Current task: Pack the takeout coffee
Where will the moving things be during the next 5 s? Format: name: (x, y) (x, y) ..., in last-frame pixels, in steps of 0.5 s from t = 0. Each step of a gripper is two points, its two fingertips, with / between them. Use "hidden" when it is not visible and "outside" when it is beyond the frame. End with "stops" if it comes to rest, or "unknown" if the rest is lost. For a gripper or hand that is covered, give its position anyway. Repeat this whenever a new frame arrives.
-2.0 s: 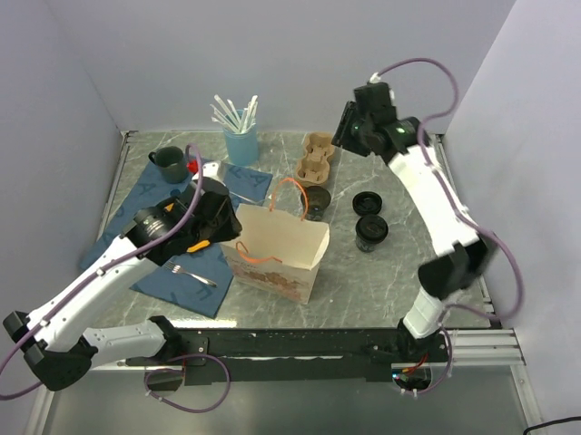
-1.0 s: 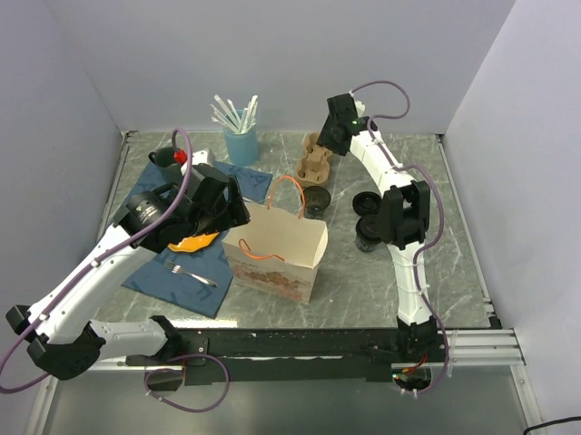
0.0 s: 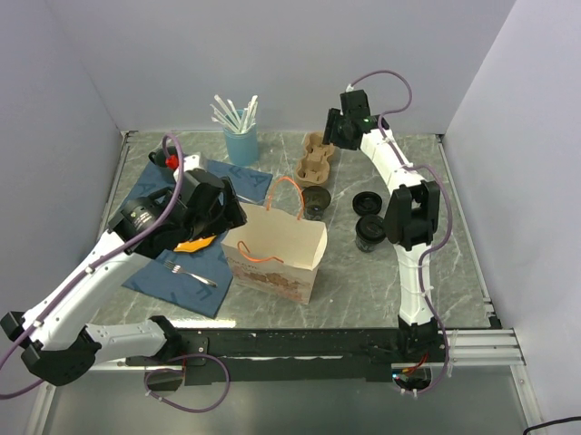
robot's right gripper: (325, 143)/(341, 146) (322, 133)/(347, 138) (324, 133)/(351, 136) (317, 132)/(343, 133) (313, 133)/(339, 131) (309, 151)/(334, 150) (309, 154)/(330, 158) (313, 153)/(330, 158) (317, 152)/(330, 156) (320, 160)/(329, 163) (326, 160)/(328, 160)

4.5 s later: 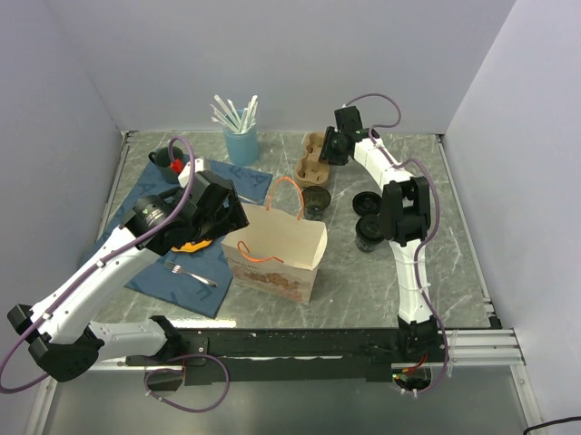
brown pulp cup carrier: (315, 158) (315, 158) (315, 156) (316, 155) (323, 156) (326, 157) (326, 157) (326, 157) (326, 155) (325, 149) (324, 142)
robot's right gripper: (320, 160)/(329, 163) (326, 159)/(328, 160) (328, 157)/(328, 157) (327, 152)/(327, 152) (333, 150)/(337, 151) (329, 133)/(338, 135) (324, 150)/(336, 153) (322, 152)/(335, 155) (324, 153)/(333, 155) (322, 145)/(331, 147) (320, 139)/(329, 140)

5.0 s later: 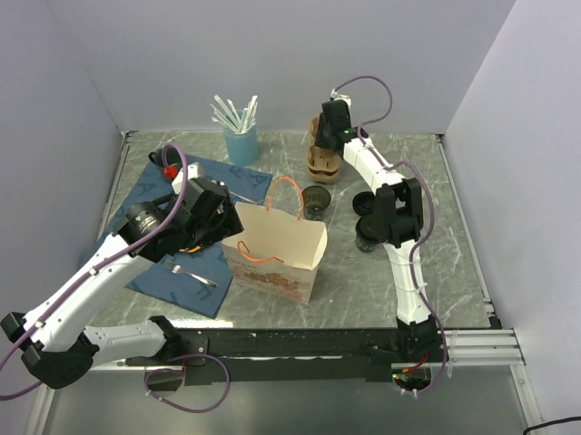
brown pulp cup carrier: (324, 144) (326, 105) (312, 105) (287, 153) (269, 189) (267, 208) (272, 224) (274, 230) (274, 237) (276, 243) (277, 249)
robot's left gripper: (206, 236)/(238, 224) (201, 229)/(234, 217) (195, 223)/(228, 211) (196, 228)/(226, 215) (206, 233)/(231, 226) (216, 232)/(225, 230) (226, 228)/(226, 228) stops
robot's right gripper: (320, 141)/(329, 142) (321, 102)/(330, 102) (315, 96)/(324, 94) (281, 163)/(287, 157) (266, 188)/(270, 183) (263, 207)/(268, 201) (267, 228)/(271, 219) (269, 234)/(273, 224) (268, 241)/(273, 231) (273, 251)/(277, 242) (273, 255)/(279, 244)

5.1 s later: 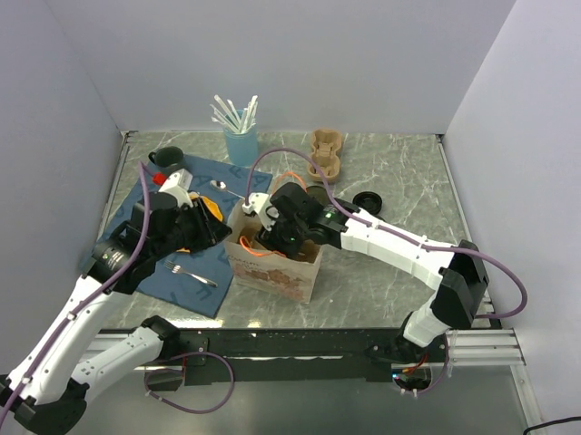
brown pulp cup carrier: (277, 251) (277, 258) (277, 260) (277, 260) (276, 260) (276, 261) (276, 261) (278, 262) stops
robot's left gripper: (221, 231)/(230, 229) (208, 226)/(228, 220) (218, 214)/(232, 212) (235, 212)/(235, 212) (213, 213)/(232, 208) (221, 208)/(232, 207) (225, 213)/(233, 212) (238, 215)/(238, 215) (240, 217)/(240, 217) (239, 220)/(239, 220) (237, 222)/(237, 222)
robot's right gripper: (273, 256)/(280, 241) (268, 248)/(279, 227) (270, 223)/(288, 204) (317, 199)/(351, 189) (346, 199)/(382, 196) (354, 207)/(386, 208) (351, 212)/(382, 213) (358, 216)/(388, 218) (358, 222)/(387, 222) (361, 226)/(388, 227) (363, 225)/(388, 226)

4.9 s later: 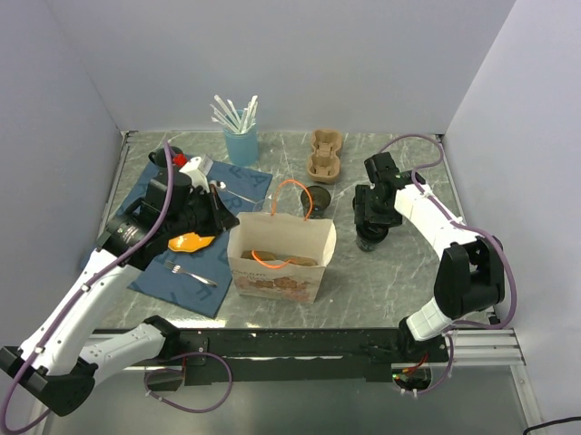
paper bag with orange handles: (281, 256) (280, 257) (279, 258) (282, 260) (290, 238) (288, 234) (281, 248) (281, 249) (297, 243) (305, 249) (304, 265)
brown pulp cup carrier: (281, 264) (280, 265) (279, 265) (281, 267) (286, 248) (286, 243) (281, 249) (282, 249) (293, 250) (298, 253) hidden
black lidded coffee cup: (370, 233) (374, 202) (336, 211) (298, 233) (321, 226) (322, 223) (315, 246) (296, 240) hidden hidden hidden
robot's left gripper: (237, 221)/(237, 221) (236, 221)/(236, 221) (236, 225)/(236, 225) (241, 227)/(241, 227) (262, 194)/(262, 194) (262, 204)/(262, 204) (252, 228)/(252, 228) (253, 239)/(253, 239) (259, 226)/(259, 226) (268, 233)/(268, 233) (265, 256)/(265, 256)
robot's right gripper: (362, 225)/(386, 226) (365, 197)/(391, 195) (340, 212)/(360, 193) (298, 237)/(318, 216) (319, 232)/(341, 210) (318, 230)/(339, 208) (309, 258)/(325, 232) (292, 244)/(308, 217) (304, 260)/(317, 234) (309, 270)/(321, 243) (320, 284)/(329, 257)

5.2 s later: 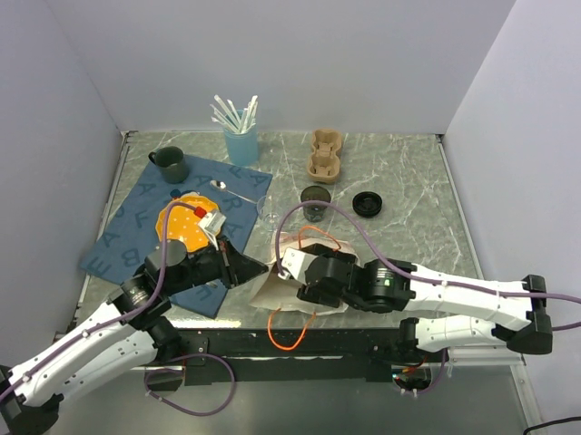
paper bag with orange handles: (303, 273) (305, 273) (306, 274) (306, 276) (310, 272) (311, 269) (312, 268) stops
robot's left gripper: (267, 266)/(267, 266) (265, 262)/(265, 262) (263, 263)/(263, 263) (265, 266)/(265, 266) (274, 249)/(274, 249) (273, 256)/(273, 256) (272, 265)/(272, 265) stops
robot's right gripper: (322, 285)/(331, 258) (315, 280)/(323, 253) (321, 285)/(325, 259) (322, 288)/(324, 262) (328, 280)/(330, 255) (328, 277)/(333, 252) (332, 276)/(339, 252) (331, 273)/(338, 250) (325, 269)/(333, 246) stops

